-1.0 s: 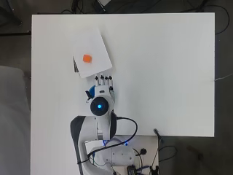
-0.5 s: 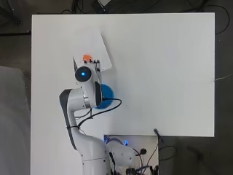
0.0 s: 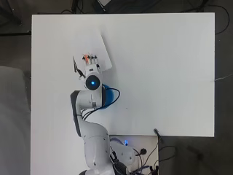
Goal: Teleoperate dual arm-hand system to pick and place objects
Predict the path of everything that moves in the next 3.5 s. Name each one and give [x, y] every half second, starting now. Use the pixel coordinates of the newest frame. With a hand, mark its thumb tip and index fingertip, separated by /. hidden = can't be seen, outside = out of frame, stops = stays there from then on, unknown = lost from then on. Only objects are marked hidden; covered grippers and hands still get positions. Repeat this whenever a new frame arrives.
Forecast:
orange cube: [87, 59] [87, 59] [94, 59] [101, 59] [109, 59] [105, 74] [101, 89] [99, 98]
white five-fingered robot hand: [85, 65]/[84, 55] [85, 63]/[83, 56] [93, 64]/[92, 56] [101, 64]/[101, 55] [108, 65]/[111, 54] [102, 75]/[106, 63] [95, 86]/[102, 72] [91, 92]/[100, 77]

